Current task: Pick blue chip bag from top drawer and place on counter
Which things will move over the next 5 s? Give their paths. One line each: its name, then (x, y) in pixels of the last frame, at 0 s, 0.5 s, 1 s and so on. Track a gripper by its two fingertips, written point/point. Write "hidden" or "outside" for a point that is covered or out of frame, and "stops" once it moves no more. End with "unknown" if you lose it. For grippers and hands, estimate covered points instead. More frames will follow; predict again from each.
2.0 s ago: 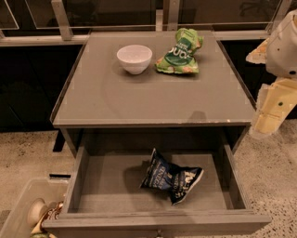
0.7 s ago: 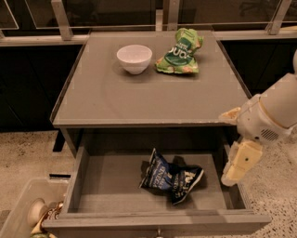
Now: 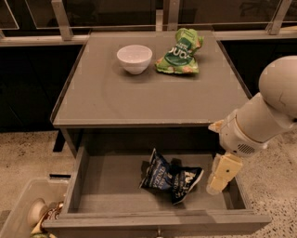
robot gripper: (212, 192)/(209, 127) (210, 212)/(208, 141) (196, 231)/(194, 160) (182, 235)/(181, 167) (175, 225)/(177, 159) (171, 216)/(175, 152) (173, 209)/(179, 150) (177, 197)/(182, 150) (174, 202)/(181, 155) (172, 207)/(180, 161) (170, 209)/(180, 163)

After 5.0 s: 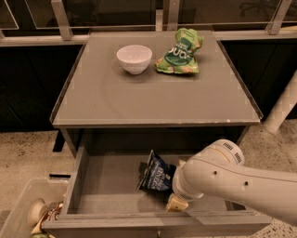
blue chip bag: (169, 179) (167, 182) (166, 183) (165, 182) (165, 182) (165, 175) (165, 162) (170, 147) (171, 139) (177, 124) (189, 97)
robot gripper: (170, 209)/(180, 163) (170, 207)/(178, 174) (170, 205)/(176, 181) (170, 203)/(175, 186) (170, 202)/(175, 188) (169, 196)/(175, 182) (171, 184)/(176, 171) (177, 168)/(181, 156) (179, 162)/(183, 149) (187, 146)/(190, 134) (200, 118)/(203, 105)

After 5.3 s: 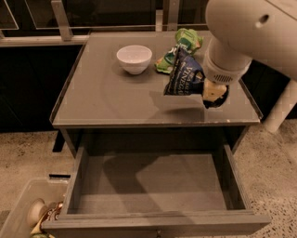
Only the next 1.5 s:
blue chip bag: (196, 79) (203, 76) (206, 70) (207, 64)
robot gripper: (210, 99)/(211, 86) (216, 92)/(217, 80) (218, 86)/(219, 74) (219, 81)/(220, 69)

